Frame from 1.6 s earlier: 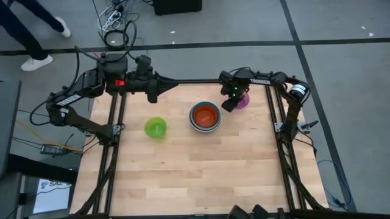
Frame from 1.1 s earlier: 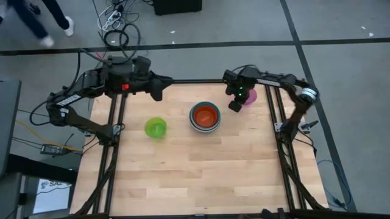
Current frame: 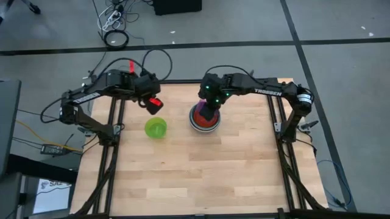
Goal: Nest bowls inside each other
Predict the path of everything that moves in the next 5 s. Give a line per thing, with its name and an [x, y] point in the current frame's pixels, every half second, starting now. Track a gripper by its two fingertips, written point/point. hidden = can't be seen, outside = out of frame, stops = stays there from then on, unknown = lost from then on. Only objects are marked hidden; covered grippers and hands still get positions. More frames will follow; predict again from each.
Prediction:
green plastic bowl: [155, 128] [155, 128] [155, 128] [155, 128] [155, 128] [155, 128] [155, 128] [155, 128] [165, 119] [188, 105] [203, 107]
robot's left gripper: [151, 92]/[154, 96] [148, 90]/[151, 94] [149, 91]/[151, 94] [154, 132]/[154, 134] [158, 134]/[157, 138] [158, 135]/[157, 139] [158, 134]/[158, 138] [159, 136]/[160, 139] [163, 136]/[163, 136] [197, 109]/[197, 109] [207, 119]/[207, 120]
robot's right gripper: [202, 113]/[203, 112] [207, 112]/[210, 109] [216, 99]/[219, 97] [240, 87]/[243, 86] [228, 97]/[231, 95] [220, 96]/[223, 95] [220, 96]/[223, 95] [220, 97]/[223, 95] [219, 97]/[223, 96] [220, 96]/[223, 95] [227, 91]/[229, 90]

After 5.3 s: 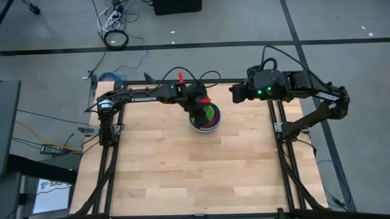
robot's left gripper: [208, 120]/[208, 121] [208, 121]/[209, 123] [211, 102]/[211, 103] [186, 76]/[185, 78] [81, 74]/[76, 80] [87, 92]/[82, 97] [59, 112]/[54, 117] [50, 95]/[46, 100] [41, 94]/[36, 99] [42, 100]/[37, 105] [42, 99]/[38, 105]
robot's right gripper: [230, 89]/[233, 88] [230, 89]/[233, 88] [232, 89]/[235, 87] [219, 85]/[219, 82] [280, 55]/[278, 51] [321, 64]/[319, 60] [316, 77]/[314, 73] [312, 77]/[309, 72] stops

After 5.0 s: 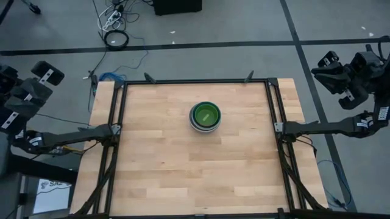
robot's left gripper: [42, 99]/[38, 105] [19, 108]/[14, 114] [22, 112]/[17, 118] [62, 123]/[58, 127] [34, 134]/[30, 139] [50, 133]/[46, 137] [89, 135]/[86, 138] [100, 140]/[97, 143] [121, 147]/[118, 149] [137, 143]/[135, 145] [142, 146]/[139, 148]
robot's right gripper: [313, 75]/[311, 71] [313, 75]/[311, 71] [344, 96]/[338, 90] [354, 103]/[348, 98] [351, 105]/[347, 100] [339, 107]/[335, 103] [322, 115]/[318, 111] [295, 126]/[292, 122] [265, 136]/[263, 132] [248, 117]/[248, 113] [247, 118]/[247, 115]

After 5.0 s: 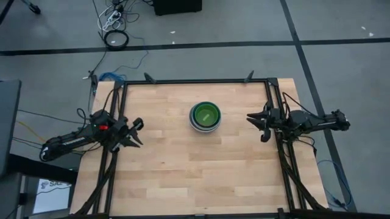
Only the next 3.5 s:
robot's left gripper: [142, 146]/[139, 148] [150, 113]/[150, 116] [152, 115]/[152, 118] stops

